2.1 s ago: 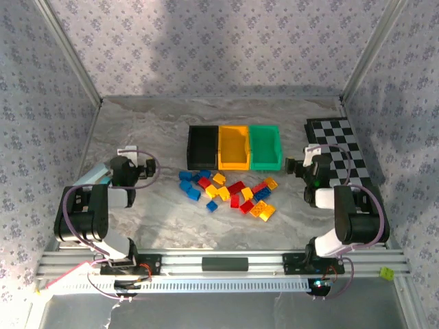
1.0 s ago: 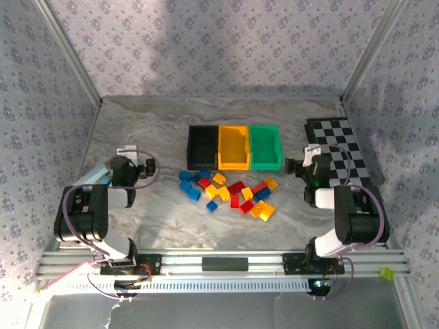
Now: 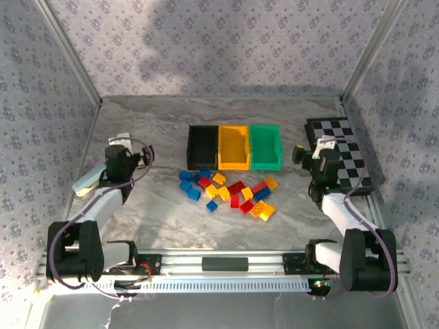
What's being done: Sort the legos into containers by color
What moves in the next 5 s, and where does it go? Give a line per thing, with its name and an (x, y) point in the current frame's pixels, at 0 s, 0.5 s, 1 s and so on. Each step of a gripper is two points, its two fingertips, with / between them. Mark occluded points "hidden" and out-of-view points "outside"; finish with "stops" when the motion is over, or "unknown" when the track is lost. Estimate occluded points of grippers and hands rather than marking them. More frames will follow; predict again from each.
robot's left gripper: (124, 152)/(147, 147) (162, 186)/(181, 180) (180, 193)/(198, 192) (182, 197)/(198, 197) (187, 196)/(199, 198) (187, 190)/(200, 192) (185, 188)/(200, 189) (191, 189)/(205, 184) (185, 194)/(200, 188) (190, 190)/(200, 187) (196, 180)/(202, 179)
robot's right gripper: (300, 147)/(325, 151) (291, 145)/(313, 154) (273, 157)/(296, 162) (272, 158)/(296, 163) (270, 161)/(294, 165) stops

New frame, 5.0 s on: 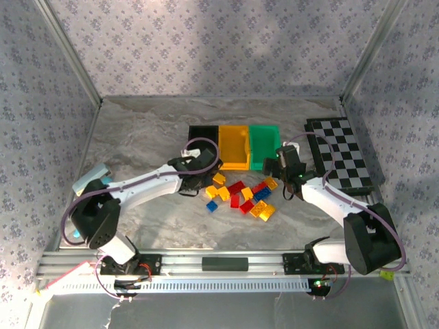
yellow square brick: (271, 183) (271, 183) (271, 183) hidden (271, 186) (271, 188) hidden hidden (258, 144) stops
long red brick: (259, 187) (259, 187) (259, 187) (257, 186) (255, 183) (254, 182) (254, 183) (254, 183) (253, 184) (249, 176) (242, 163)
robot's left gripper: (196, 180)/(202, 178) (193, 148)/(205, 146) (186, 164)/(203, 163) (177, 177)/(194, 177) (172, 178)/(189, 179) (161, 180)/(178, 179) (160, 179)/(176, 178) (164, 180)/(180, 180) stops
robot's right gripper: (269, 164)/(293, 167) (267, 164)/(291, 167) (270, 181)/(291, 185) (264, 178)/(281, 182) (269, 181)/(282, 185) (266, 184)/(279, 187) (268, 179)/(272, 179) (260, 143)/(271, 145) (254, 177)/(263, 178) (250, 177)/(253, 177) (228, 139)/(239, 139)

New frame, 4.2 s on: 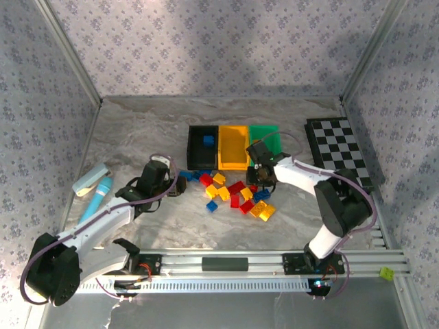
long red brick: (253, 184) (246, 171) (239, 157) (232, 144) stops
long yellow brick: (268, 212) (268, 212) (268, 212) (268, 212) (267, 213) (267, 213) (268, 213) (270, 210) (271, 199) (267, 166) (264, 151)
robot's right gripper: (251, 180)/(260, 181) (245, 170)/(248, 170) (227, 142)/(240, 142) (253, 184)/(266, 184) (259, 212)/(276, 214) (253, 211)/(273, 216) (265, 212)/(283, 219) (269, 212)/(280, 216) (269, 204)/(276, 206) (262, 161)/(268, 163) (252, 152)/(267, 155)

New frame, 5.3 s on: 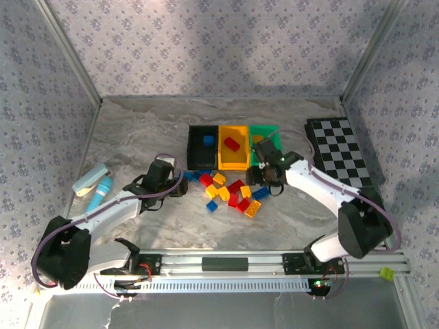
yellow square brick: (212, 191) (212, 191) (212, 191) (212, 191) hidden hidden hidden hidden (267, 142) stops
robot's left gripper: (169, 183)/(184, 184) (191, 187)/(205, 190) (209, 185)/(222, 190) (203, 191)/(216, 196) (204, 192)/(216, 197) (205, 191)/(215, 195) (231, 152)/(242, 156) (259, 136)/(272, 141) (238, 151)/(252, 157) (186, 173)/(202, 177) (166, 178)/(182, 179)
robot's right gripper: (251, 180)/(266, 181) (256, 198)/(271, 198) (260, 197)/(276, 199) (267, 195)/(281, 198) (267, 196)/(282, 199) (269, 196)/(284, 199) (269, 197)/(283, 201) (267, 199)/(281, 202) (266, 199)/(280, 202) (264, 193)/(278, 196) (269, 189)/(284, 192)

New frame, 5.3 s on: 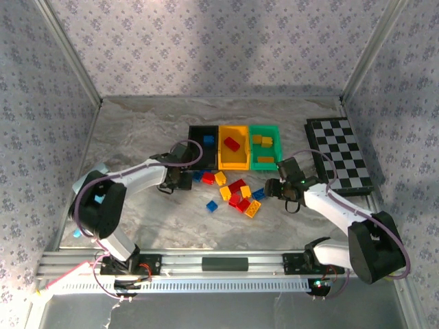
red square brick: (243, 206) (243, 206) (243, 206) (243, 206) (243, 206) (243, 206) (244, 208) (244, 211) (245, 213) (245, 218) (245, 218)
robot's left gripper: (170, 184)/(186, 184) (175, 184)/(184, 184) (176, 166)/(186, 165) (191, 149)/(202, 149) (183, 155)/(202, 157) (185, 177)/(203, 181) (181, 185)/(199, 188) (176, 190)/(194, 192) (177, 190)/(195, 191) (177, 190)/(195, 191) (178, 193)/(195, 194)
robot's right gripper: (269, 189)/(284, 192) (269, 189)/(284, 192) (269, 189)/(284, 192) (268, 190)/(283, 192) (261, 195)/(276, 196) (249, 192)/(264, 192) (224, 196)/(239, 192) (224, 201)/(237, 194) (227, 213)/(239, 205) (232, 212)/(238, 208) (228, 151)/(237, 149)

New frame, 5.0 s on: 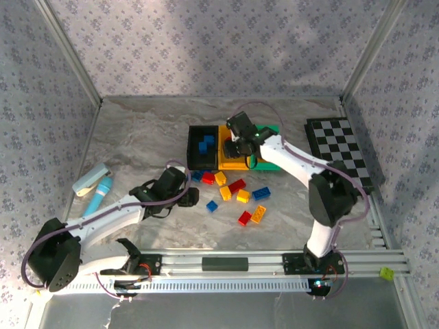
yellow square brick: (226, 193) (226, 193) hidden hidden hidden hidden (259, 151) hidden (257, 145) stops
long yellow brick: (259, 214) (259, 214) (259, 214) (259, 214) (259, 214) (259, 214) (259, 214) (259, 214) (259, 214) (262, 211) (260, 185)
robot's left gripper: (178, 193)/(195, 194) (183, 196)/(200, 197) (214, 188)/(232, 194) (216, 189)/(233, 195) (220, 191)/(229, 194) (247, 154)/(257, 158) (257, 142)/(270, 146) (244, 144)/(261, 150) (214, 164)/(231, 170) (202, 171)/(220, 175) (192, 184)/(210, 186)
robot's right gripper: (228, 151)/(237, 149) (231, 165)/(245, 162) (249, 190)/(264, 188) (255, 192)/(270, 190) (258, 191)/(273, 190) (270, 190)/(285, 191) (275, 194)/(291, 196) (260, 202)/(275, 204) (254, 211)/(269, 214) (257, 208)/(265, 210) (265, 160)/(272, 162)

